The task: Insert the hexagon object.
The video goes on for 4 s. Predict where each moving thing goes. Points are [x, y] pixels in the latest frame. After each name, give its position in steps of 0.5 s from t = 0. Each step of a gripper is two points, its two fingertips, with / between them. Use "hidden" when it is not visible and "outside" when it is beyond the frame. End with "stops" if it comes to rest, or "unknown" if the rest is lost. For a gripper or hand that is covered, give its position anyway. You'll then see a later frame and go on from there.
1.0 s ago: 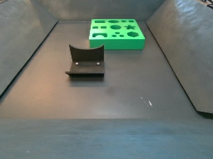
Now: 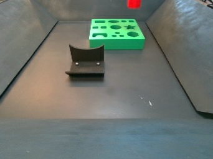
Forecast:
red hexagonal peg: [135, 1] [140, 9] [135, 20] [136, 23] [132, 22] [133, 22] [131, 25] [130, 28] [128, 33]
green shape board: [116, 34] [116, 34] [116, 34] [116, 34] [116, 34] [116, 34] [115, 34] [113, 34] [111, 35]
robot gripper: outside [133, 6]/[148, 5] [129, 18]/[143, 17] [129, 22]/[143, 21] [126, 21]/[140, 20] [126, 21]/[140, 20] [125, 24]/[139, 23] [124, 27]/[137, 27] [122, 32]/[135, 32]

